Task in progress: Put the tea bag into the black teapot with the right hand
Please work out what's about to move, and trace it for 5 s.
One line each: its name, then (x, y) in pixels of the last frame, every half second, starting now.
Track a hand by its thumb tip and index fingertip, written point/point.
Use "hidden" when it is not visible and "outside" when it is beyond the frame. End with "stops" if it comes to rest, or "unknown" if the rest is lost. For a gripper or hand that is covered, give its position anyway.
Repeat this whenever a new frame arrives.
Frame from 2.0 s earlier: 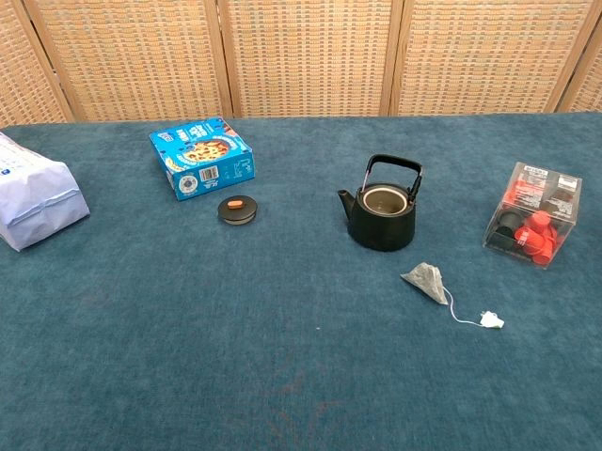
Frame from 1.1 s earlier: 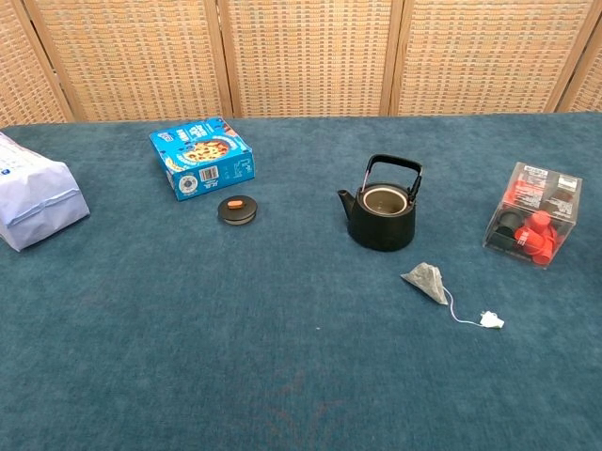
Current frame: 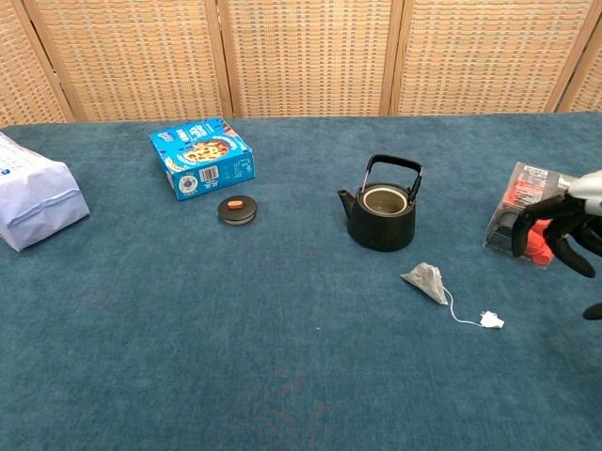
five-fingered robot hand: (585, 315)/(517, 254) (526, 301)/(501, 272) (511, 308)/(494, 286) (500, 319)/(490, 298) (499, 323)/(490, 303) (497, 332)/(494, 317) (499, 329)/(496, 318) (501, 328)/(496, 319) (501, 328)/(497, 319) (498, 329)/(497, 319) (498, 323)/(499, 314)

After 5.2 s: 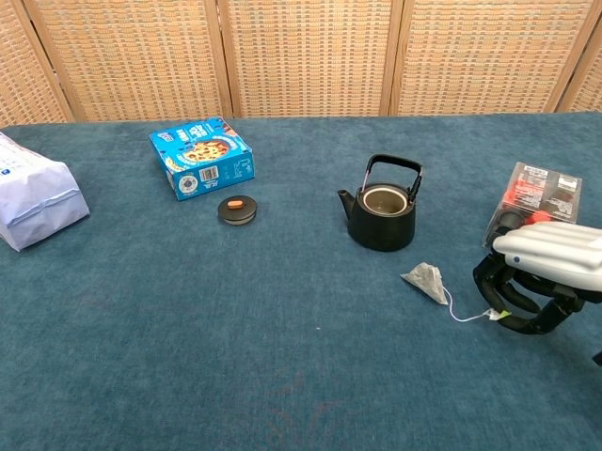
tea bag with string and tag: (428, 283) (427, 283) (449, 275) (491, 252) (457, 223) (392, 198) (391, 189) (410, 188) (400, 191) (387, 195) (386, 195)
five-fingered robot hand: (499, 319)/(500, 311) (505, 267)/(507, 257) (506, 205)/(510, 194) (497, 150)/(502, 138) (479, 106)/(486, 94) (443, 72)/(449, 60) (409, 71)/(413, 59) (400, 77)/(403, 66) (400, 92)/(402, 81) (401, 113)/(403, 103) (404, 159)/(402, 148)

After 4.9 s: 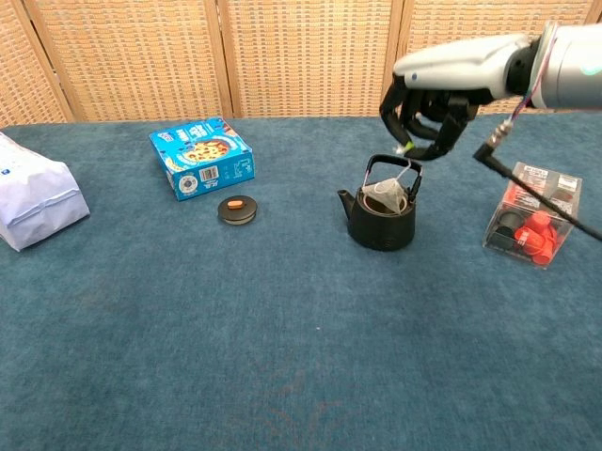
five-fingered robot hand: (405, 153)/(407, 143) (399, 193)/(368, 179) (400, 203)/(350, 178) (413, 202)/(364, 188) (431, 204)/(384, 192) (433, 210)/(387, 200) (436, 201)/(388, 193) (443, 193)/(393, 185) (441, 198)/(393, 190) (438, 206)/(392, 199) (436, 210)/(390, 202)

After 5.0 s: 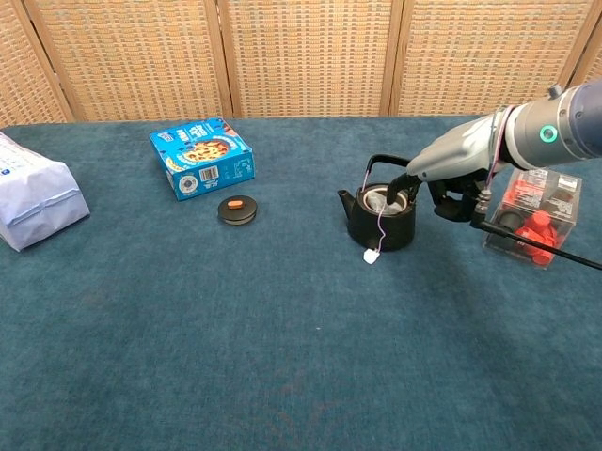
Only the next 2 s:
five-fingered robot hand: (435, 210)/(389, 203) (447, 183)/(396, 171) (499, 140)/(442, 102) (579, 115)/(546, 47) outside

